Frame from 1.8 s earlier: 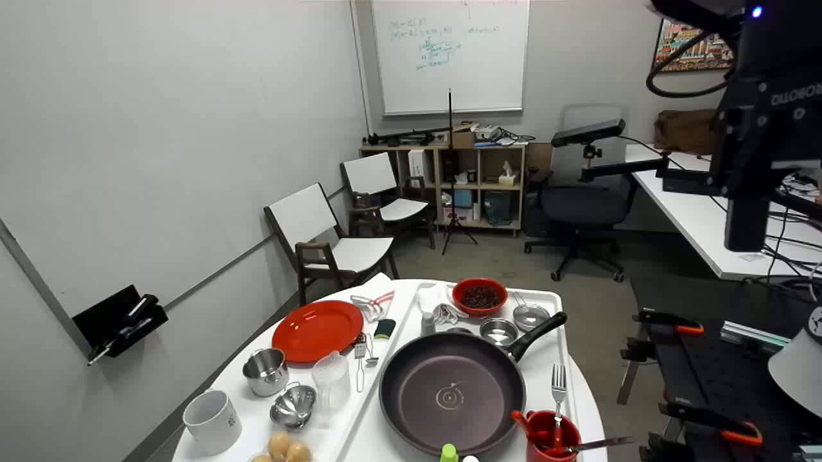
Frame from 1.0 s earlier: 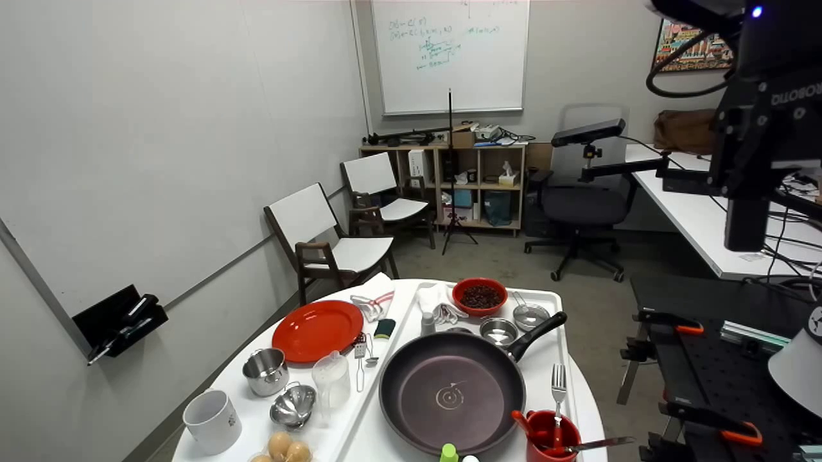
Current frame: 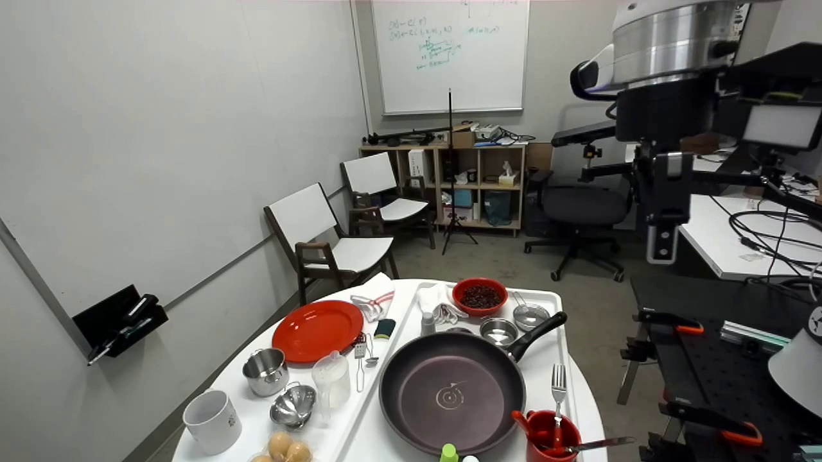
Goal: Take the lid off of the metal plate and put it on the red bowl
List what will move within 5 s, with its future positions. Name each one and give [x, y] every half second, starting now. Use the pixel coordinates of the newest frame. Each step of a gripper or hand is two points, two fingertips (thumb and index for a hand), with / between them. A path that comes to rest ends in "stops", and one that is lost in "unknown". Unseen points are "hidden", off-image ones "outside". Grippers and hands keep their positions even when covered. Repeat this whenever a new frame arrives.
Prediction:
operator's hand: outside outside outside outside outside outside [809, 223]/[812, 229] [805, 230]/[801, 237] [804, 234]/[798, 241] outside outside
gripper: [647, 237]/[662, 264] [616, 203]/[610, 227] [605, 194]/[595, 214] [586, 211]/[581, 230] [570, 236]/[569, 256] [560, 255]/[560, 275] [539, 265]/[541, 285] [521, 278]/[526, 300] [528, 282]/[531, 303] stops

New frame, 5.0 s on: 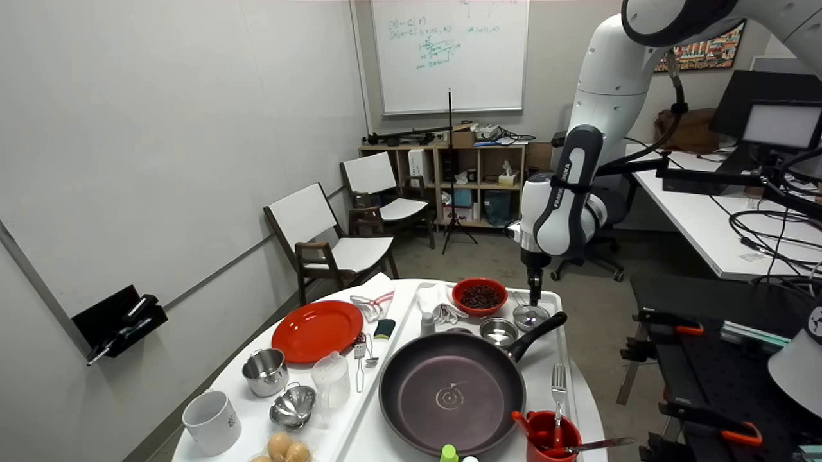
gripper: [530, 283]/[532, 304] [530, 283]/[532, 304] [529, 285]/[532, 306] [531, 292]/[533, 312] [531, 296]/[538, 315] [527, 295]/[538, 313] [523, 302]/[534, 320] stops

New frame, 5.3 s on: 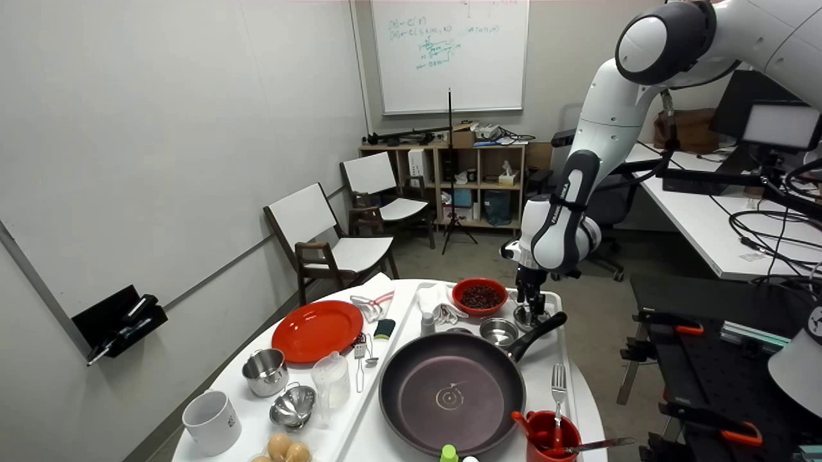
small round metal lid: [530, 314] [530, 314] [529, 313] [529, 312] [529, 309] [529, 300] [516, 289] [496, 283] [480, 276] [471, 273] [470, 281]
gripper: [520, 302]/[531, 321] [520, 304]/[528, 317] [523, 309]/[524, 311] [524, 310]/[524, 310] [524, 308]/[524, 308] [524, 297]/[524, 298] [514, 287]/[514, 288] [489, 277]/[489, 278] [475, 274]/[475, 275] [466, 272]/[466, 272] [464, 272]/[465, 273]

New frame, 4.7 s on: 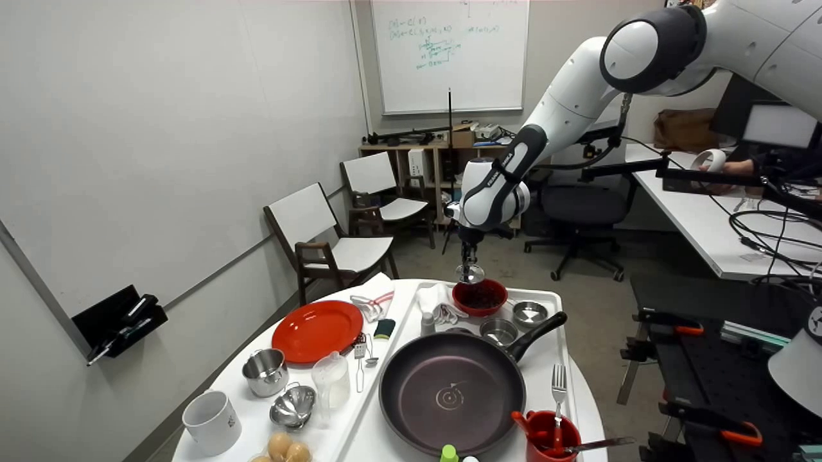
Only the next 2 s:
small round metal lid: [470, 273] [470, 287] [474, 293] stops
operator's hand: [723, 164]/[717, 173] [742, 154]/[735, 167] outside outside outside
gripper: [465, 272]/[465, 272] [464, 270]/[465, 275] [473, 265]/[477, 279] [489, 262]/[492, 279] unknown

